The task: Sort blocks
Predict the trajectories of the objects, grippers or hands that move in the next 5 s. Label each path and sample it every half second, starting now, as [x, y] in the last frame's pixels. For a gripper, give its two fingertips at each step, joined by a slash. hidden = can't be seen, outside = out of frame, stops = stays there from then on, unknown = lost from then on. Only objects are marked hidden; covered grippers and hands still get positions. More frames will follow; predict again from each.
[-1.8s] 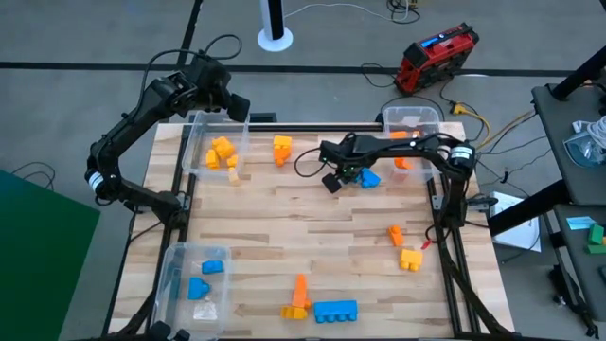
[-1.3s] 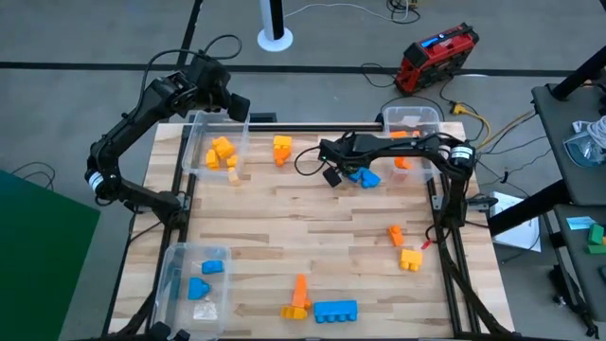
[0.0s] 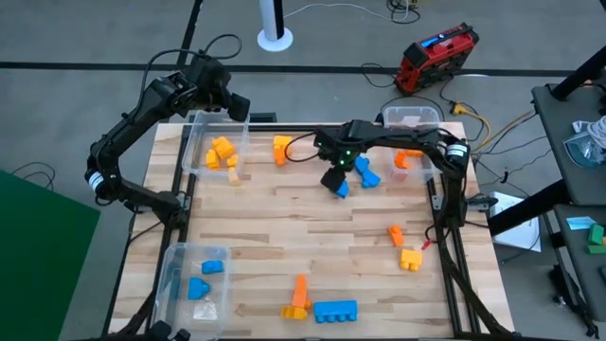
small blue block: [341, 189] [341, 189] [341, 189] [339, 188] [331, 189] [321, 195] [324, 200] [328, 206] [328, 209] [326, 212] [312, 218]
left gripper: [217, 113]/[205, 105] [217, 112]/[205, 104] [217, 112]/[205, 104] [217, 112]/[205, 104] [224, 120]/[215, 109] [252, 149]/[252, 131] [284, 182]/[287, 163] [316, 214]/[321, 194] [323, 218]/[328, 199] [325, 220]/[329, 203] [309, 225]/[314, 211]
right gripper: [343, 177]/[348, 161] [343, 188]/[348, 170] [342, 195]/[347, 178] [340, 194]/[345, 181] [331, 195]/[337, 183] [320, 201]/[325, 188] [326, 206]/[324, 193] [332, 210]/[323, 197] [333, 212]/[323, 199] [332, 214]/[323, 200] [330, 215]/[321, 203]

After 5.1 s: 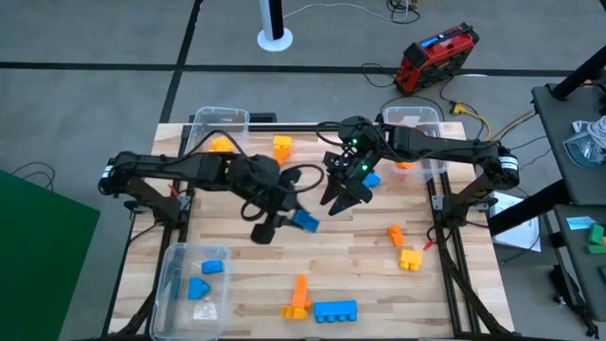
small blue block: [305, 221] hidden hidden hidden [194, 271] stops
left gripper: [303, 227]/[308, 214] [222, 253]/[229, 242] [189, 277]/[201, 268] [194, 275]/[212, 260] [222, 242]/[236, 223] [256, 192]/[259, 171] [272, 168]/[272, 149] [281, 158]/[277, 141] [282, 157]/[277, 143] [283, 159]/[276, 145] [286, 162]/[280, 147]
right gripper: [329, 215]/[320, 205] [329, 213]/[325, 199] [329, 213]/[324, 198] [328, 210]/[327, 195] [340, 198]/[346, 181] [367, 190]/[372, 174] [377, 191]/[382, 175] [374, 193]/[379, 177] stops

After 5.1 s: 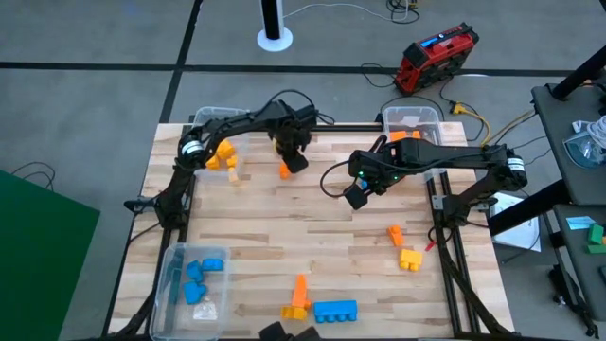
small orange block: [285, 170] [284, 170] [284, 171] [283, 172] [290, 172] [311, 170] [327, 168] [326, 166] [332, 170] [335, 169] [337, 169]
left gripper: [287, 163]/[281, 148] [286, 167]/[281, 153] [285, 172]/[281, 159] [284, 175]/[282, 163] [291, 177]/[290, 165] [310, 175]/[311, 163] [325, 174]/[327, 162] [324, 172]/[327, 159] [330, 177]/[333, 164] [333, 176]/[336, 163] [335, 174]/[338, 162]
right gripper: [369, 194]/[375, 178] [369, 194]/[375, 178] [369, 194]/[374, 178] [368, 194]/[374, 178] [365, 191]/[370, 175] [360, 183]/[363, 166] [357, 176]/[358, 158] [365, 170]/[365, 153] [342, 166]/[351, 155] [339, 169]/[346, 159] [336, 171]/[340, 163]

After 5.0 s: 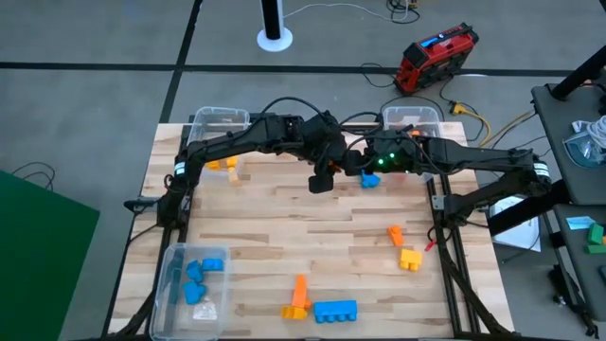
small orange block: [337, 169] [340, 171] [342, 173] hidden hidden hidden [397, 140] hidden hidden [398, 137] [398, 137]
left gripper: [335, 174]/[338, 162] [335, 177]/[339, 159] [335, 179]/[341, 155] [319, 199]/[326, 175] [300, 223]/[307, 201] [286, 240]/[294, 219] [287, 233]/[294, 212] [289, 230]/[294, 210] [287, 267]/[299, 248] [286, 296]/[301, 278] [285, 312]/[300, 294]
right gripper: [336, 171]/[340, 163] [338, 174]/[342, 165] [340, 176]/[344, 167] [360, 164]/[364, 155] [383, 149]/[388, 139] [399, 142]/[404, 131] [399, 144]/[404, 131] [398, 152]/[404, 136] [393, 199]/[394, 180] [389, 231]/[389, 211] [387, 239]/[390, 222]

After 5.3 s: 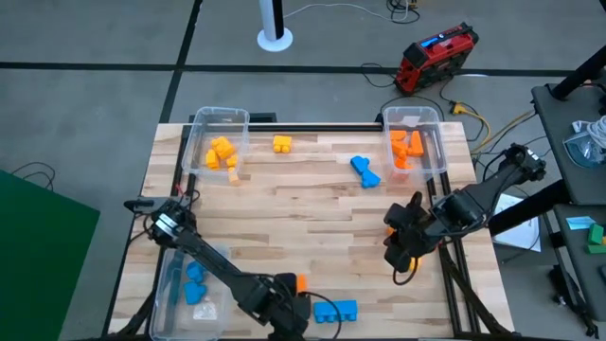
yellow block: hidden [294, 312] [294, 312] [294, 312] hidden hidden hidden [245, 151] [227, 151] [225, 158] [224, 163]
left gripper: [285, 321]/[300, 303] [285, 320]/[299, 302] [286, 319]/[299, 303] [289, 317]/[297, 306] [288, 311]/[297, 300] [280, 275]/[286, 263] [266, 220]/[269, 206] [244, 158]/[242, 144] [224, 157]/[228, 145] [221, 162]/[228, 150] [217, 163]/[230, 149]
right gripper: [385, 243]/[390, 228] [384, 243]/[389, 228] [383, 243]/[388, 229] [349, 224]/[357, 217] [339, 199]/[345, 193] [333, 178]/[339, 174] [330, 160]/[335, 157] [325, 148]/[329, 145] [317, 156]/[322, 152] [318, 148]/[324, 144] [320, 145]/[326, 141]

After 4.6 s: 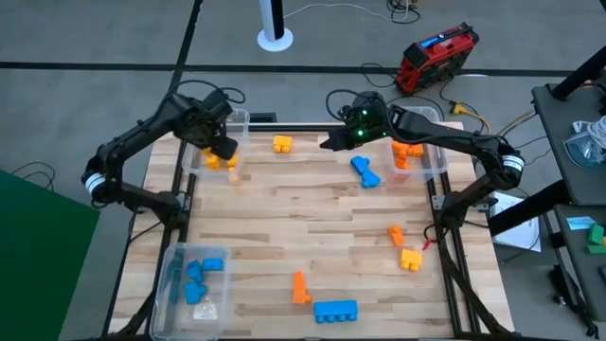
small blue block: [360, 165] [360, 165] [360, 165] [360, 165] [360, 165] [360, 165] [360, 165] [355, 171] [345, 163] [297, 172] [293, 174]
left gripper: [222, 163]/[228, 152] [216, 163]/[231, 149] [223, 147]/[227, 135] [231, 131]/[223, 120] [234, 125]/[222, 115] [234, 125]/[222, 115] [234, 125]/[222, 115] [234, 125]/[222, 115] [234, 125]/[222, 115] [277, 135]/[269, 118] [271, 154]/[261, 140]
right gripper: [319, 146]/[325, 142] [320, 145]/[326, 141] [336, 148]/[342, 140] [352, 152]/[357, 139] [352, 153]/[360, 139] [353, 157]/[362, 144] [351, 166]/[362, 154] [349, 171]/[359, 164] [340, 165]/[349, 156] [328, 129]/[335, 121] [347, 144]/[354, 132]

